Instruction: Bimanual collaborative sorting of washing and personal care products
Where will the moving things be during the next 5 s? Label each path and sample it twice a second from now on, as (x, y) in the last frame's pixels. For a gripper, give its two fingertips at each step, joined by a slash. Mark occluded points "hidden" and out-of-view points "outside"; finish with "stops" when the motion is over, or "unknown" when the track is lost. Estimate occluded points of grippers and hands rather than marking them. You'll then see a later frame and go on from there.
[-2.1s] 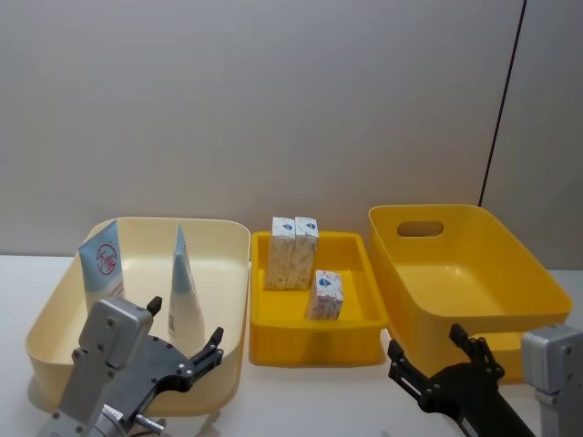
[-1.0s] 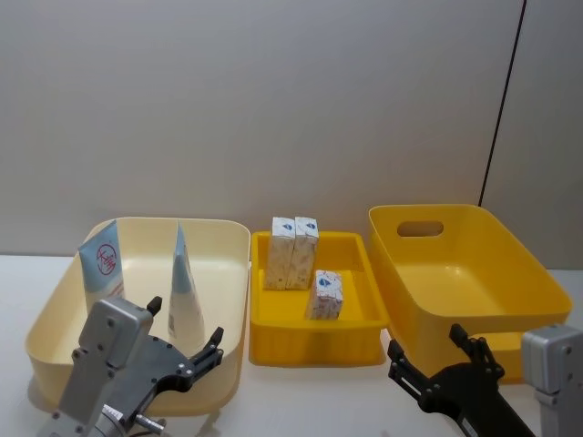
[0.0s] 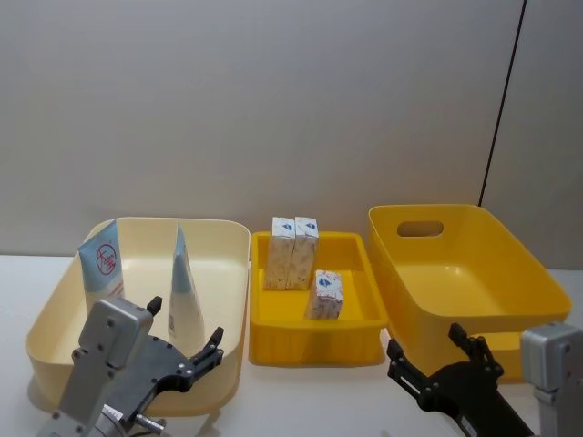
white patterned tissue pack: (324, 300) (324, 300) (324, 300) (324, 300) (324, 300) (322, 300) (312, 300) (302, 300) (300, 295) (304, 267) (308, 239)
robot's right gripper: (392, 343)/(452, 326) (371, 300)/(431, 282) (347, 265)/(405, 251) (324, 263)/(380, 252) (309, 276)/(363, 271) (287, 287)/(340, 282) (279, 291)/(323, 285) (285, 290)/(310, 287) (286, 291)/(307, 288) (285, 287)/(306, 285) (289, 238)/(310, 235)

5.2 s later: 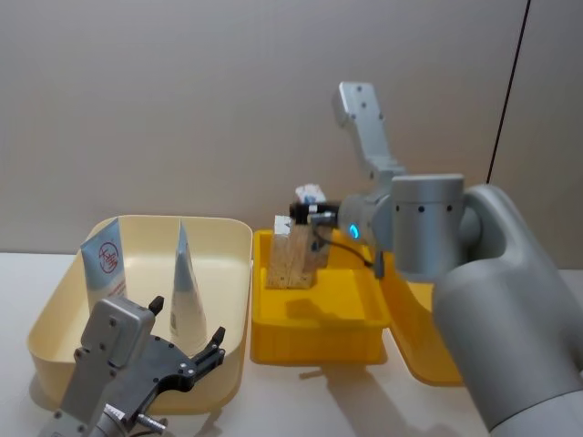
white patterned tissue pack: (310, 228) (372, 161) (445, 177) (485, 225) (474, 286) (466, 290) stops
robot's left gripper: (158, 298)/(217, 329) (158, 298)/(217, 329) (158, 298)/(217, 329) (158, 298)/(217, 329) (158, 298)/(217, 329) (157, 279)/(214, 309) (152, 264)/(208, 289) (151, 256)/(205, 279) (157, 255)/(208, 278) (165, 256)/(203, 275) (175, 262)/(191, 270)
robot's right gripper: (296, 209)/(318, 207) (356, 140)/(379, 138) (447, 146)/(471, 145) (487, 168)/(521, 167) (487, 175)/(548, 174) (490, 177)/(553, 176) stops

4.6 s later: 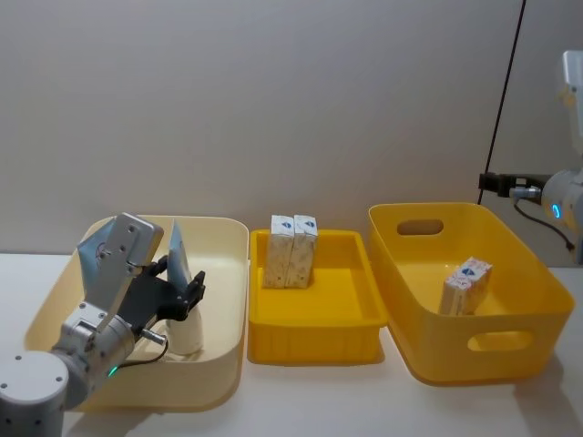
blue and white tube: (183, 293) (181, 292) (178, 291) (178, 290) (178, 290) (178, 290) (184, 267) (192, 237) (197, 195) (200, 171) (198, 165)
robot's left gripper: (167, 257)/(201, 274) (176, 262)/(191, 269) (176, 262)/(190, 269) (176, 262)/(190, 269) (176, 263)/(190, 269) (176, 263)/(190, 269) (180, 245)/(194, 252) (191, 209)/(205, 217) (196, 165)/(210, 172) (197, 139)/(212, 145) (198, 134)/(213, 142)
robot's right gripper: (492, 177)/(554, 177) (492, 177)/(554, 177) (492, 177)/(554, 177) (492, 177)/(554, 177) (492, 177)/(554, 177) (492, 177)/(554, 177) (492, 177)/(554, 177) (492, 177)/(554, 177) (487, 169)/(549, 165) (460, 148)/(520, 139) (422, 133)/(479, 120)

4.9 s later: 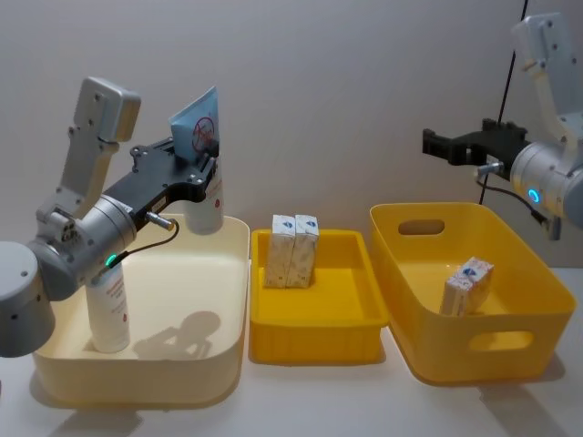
blue and white tube: (200, 165) (190, 166) (184, 167) (178, 169) (173, 170) (168, 170) (163, 171) (161, 173) (159, 174) (162, 170) (170, 168)
robot's left gripper: (198, 135)/(213, 142) (191, 135)/(206, 142) (181, 139)/(196, 146) (177, 140)/(191, 147) (171, 139)/(186, 146) (167, 139)/(182, 147) (162, 141)/(177, 149) (159, 145)/(173, 153) (158, 144)/(173, 152) (161, 140)/(176, 148) (169, 142)/(184, 151)
robot's right gripper: (430, 135)/(487, 123) (404, 129)/(460, 112) (359, 129)/(413, 105) (306, 147)/(356, 114) (256, 192)/(296, 149) (229, 258)/(258, 207) (218, 279)/(248, 229) (197, 258)/(235, 213) (173, 249)/(215, 206) (162, 241)/(206, 201) (152, 232)/(198, 194)

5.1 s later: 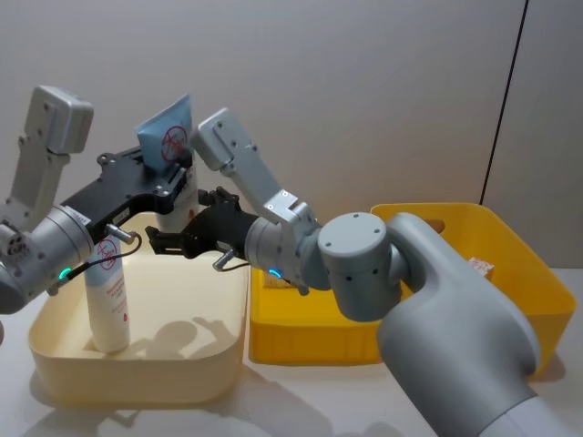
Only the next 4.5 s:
blue and white tube: (172, 168) (176, 168) (175, 168) (175, 168) (177, 167) (214, 158) (285, 141) (353, 133) (392, 145) (431, 157)
robot's left gripper: (171, 143)/(186, 151) (176, 143)/(191, 152) (177, 144)/(192, 152) (178, 144)/(192, 152) (172, 138)/(202, 156) (160, 133)/(212, 163) stops
robot's right gripper: (151, 231)/(196, 194) (145, 228)/(183, 197) (147, 225)/(177, 201) (146, 225)/(176, 201) (145, 225)/(175, 201) (179, 213)/(208, 190) (257, 190)/(287, 168) (347, 168)/(377, 148) (403, 175)/(434, 157) (428, 199)/(457, 182)

